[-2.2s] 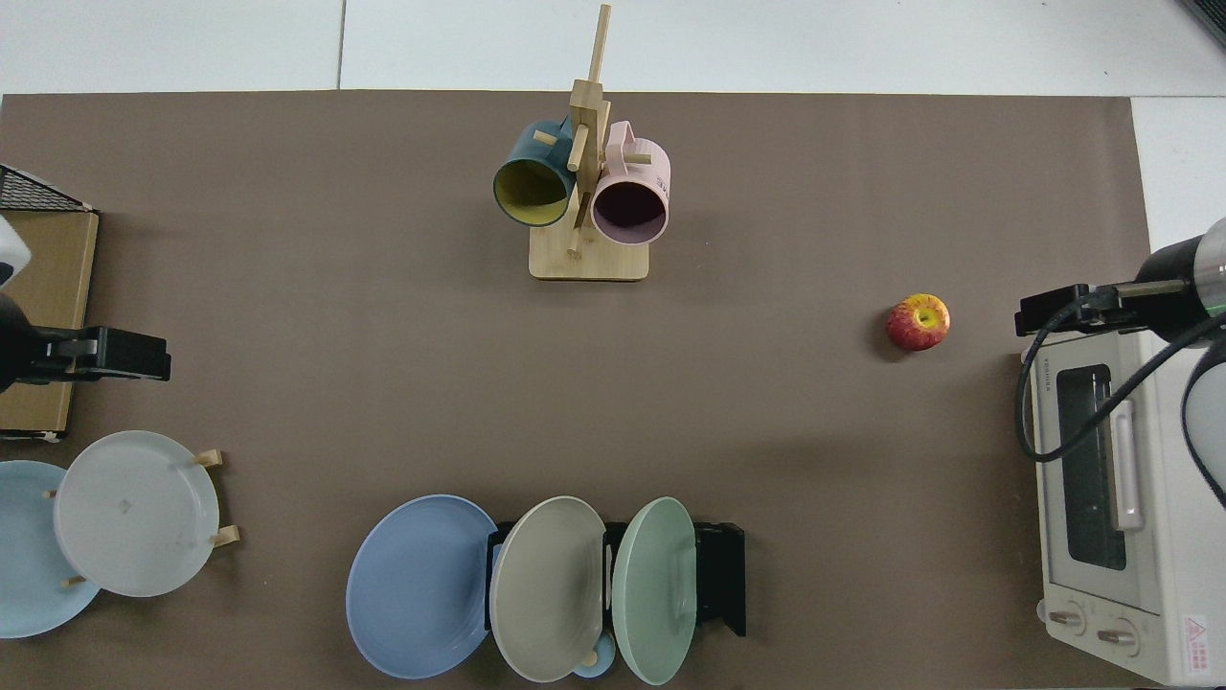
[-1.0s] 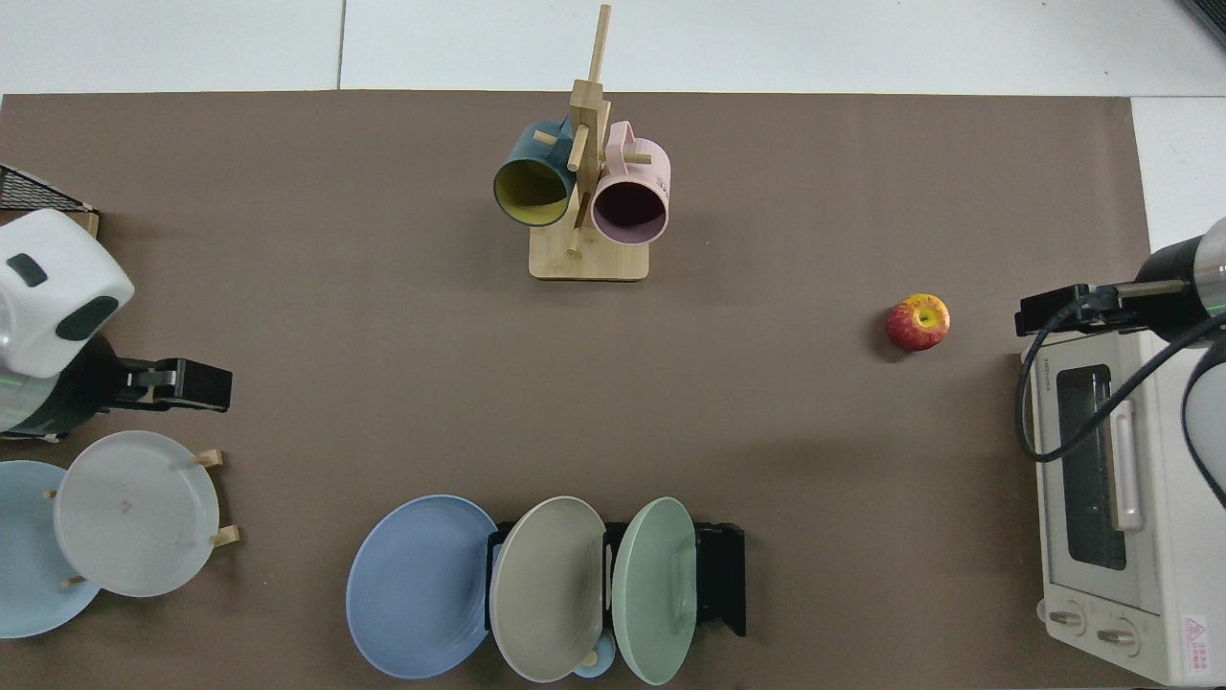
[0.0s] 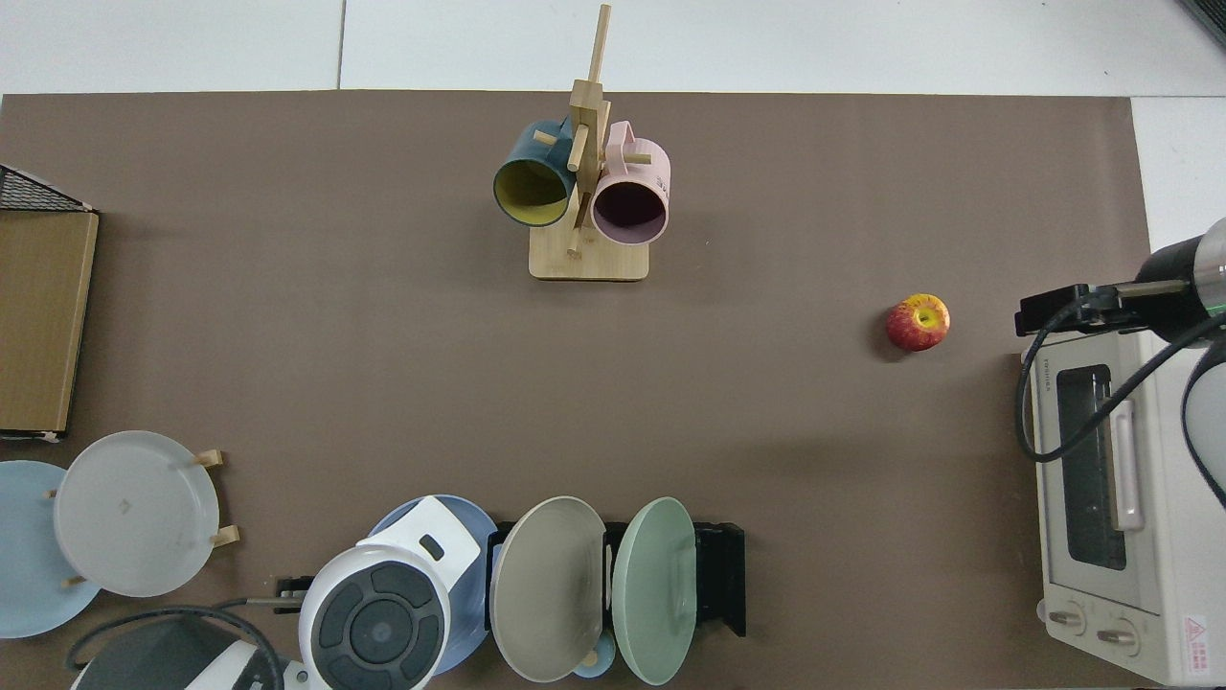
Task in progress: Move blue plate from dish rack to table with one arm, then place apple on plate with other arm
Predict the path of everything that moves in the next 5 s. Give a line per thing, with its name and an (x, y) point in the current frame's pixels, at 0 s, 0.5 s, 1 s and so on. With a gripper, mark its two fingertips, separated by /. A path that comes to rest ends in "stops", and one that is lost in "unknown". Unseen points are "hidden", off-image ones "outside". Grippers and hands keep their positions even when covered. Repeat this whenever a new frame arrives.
blue plate: (421, 586) (421, 586) (422, 586) (425, 583) (415, 594) (404, 560) (416, 445) (493, 352) (576, 358) (605, 384) (611, 393)
robot's left gripper: (408, 587)/(317, 590) (405, 590)/(319, 591) (377, 589)/(348, 589) (367, 585)/(358, 584) (362, 607)/(354, 607) (356, 603)/(347, 603) (309, 449)/(299, 450) (422, 375)/(415, 379) (529, 386)/(523, 390) (563, 424)/(557, 427) (535, 389)/(496, 409)
robot's right gripper: (1121, 324)/(1025, 326) (1121, 324)/(1025, 326) (1121, 324)/(1025, 326) (1115, 321)/(1019, 325) (1061, 290)/(970, 304) (985, 276)/(908, 299) (974, 283)/(902, 303) (956, 302)/(889, 319) (942, 311)/(879, 327) (932, 316)/(882, 331) (951, 293)/(896, 309)

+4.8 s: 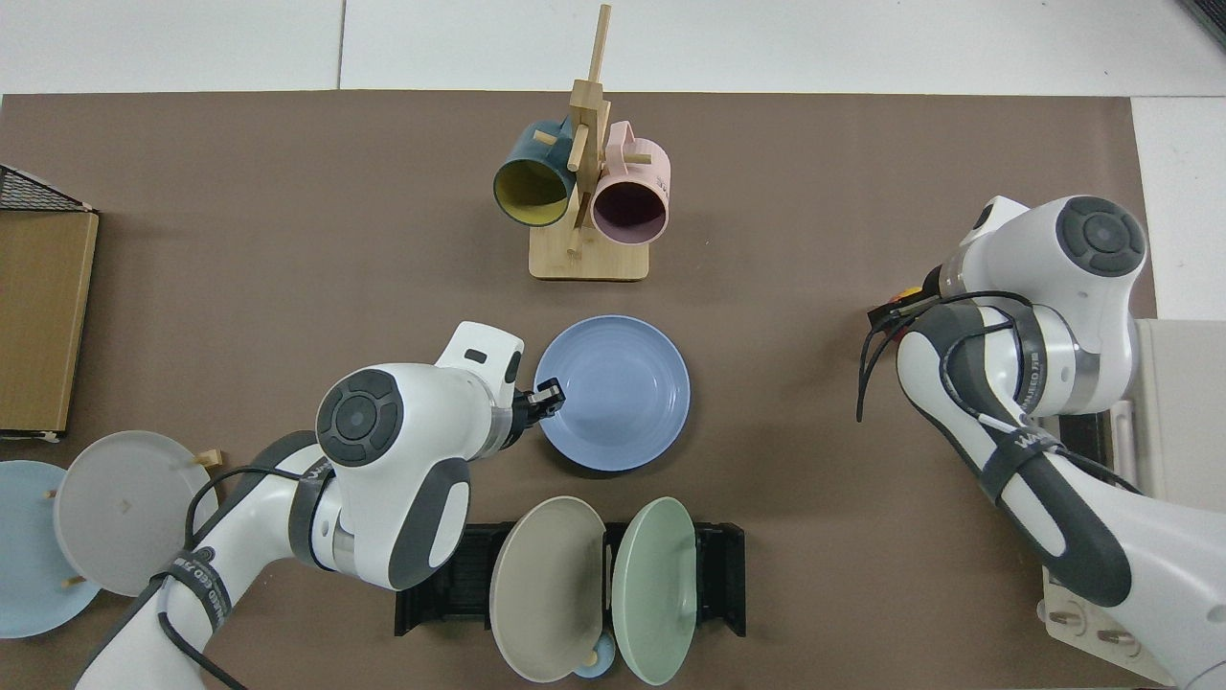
red-yellow apple: (919, 316) (910, 302) (830, 322) (694, 365) hidden hidden hidden (615, 385) stops
robot's left gripper: (552, 412)/(536, 420) (486, 367)/(415, 393) (334, 357)/(242, 375) (191, 364)/(88, 380) (203, 361)/(99, 375) (207, 359)/(103, 373) (209, 357)/(105, 370) (209, 356)/(105, 369) (208, 351)/(104, 364) (212, 351)/(108, 363) (223, 351)/(118, 362)
robot's right gripper: (934, 308)/(883, 324) (969, 288)/(911, 304) (850, 314)/(789, 325) (716, 364)/(652, 368) (643, 376)/(584, 378) (641, 376)/(580, 378) (650, 360)/(579, 362) (767, 275)/(689, 288) (935, 244)/(851, 245) (1117, 264)/(1025, 264) (1161, 307)/(1068, 314)

